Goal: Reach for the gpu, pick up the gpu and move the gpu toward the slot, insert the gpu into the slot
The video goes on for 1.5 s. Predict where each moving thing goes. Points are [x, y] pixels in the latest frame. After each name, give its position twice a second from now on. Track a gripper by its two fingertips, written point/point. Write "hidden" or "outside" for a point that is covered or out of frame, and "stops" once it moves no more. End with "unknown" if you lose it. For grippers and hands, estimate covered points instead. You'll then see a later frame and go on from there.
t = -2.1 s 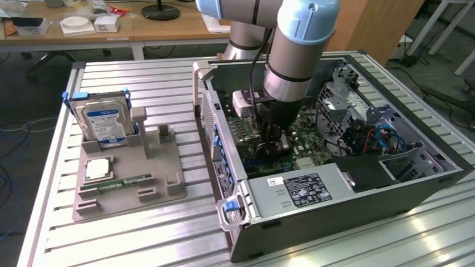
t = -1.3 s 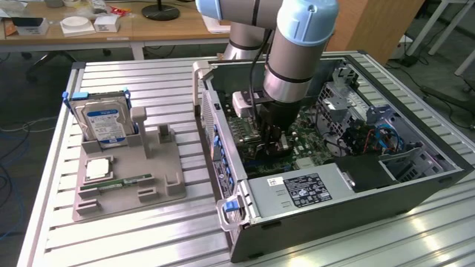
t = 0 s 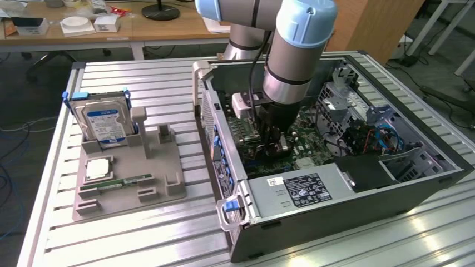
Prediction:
gripper: [262, 153]/[264, 159] [262, 149]/[266, 157] [264, 144]/[268, 153] [265, 140]/[269, 148]

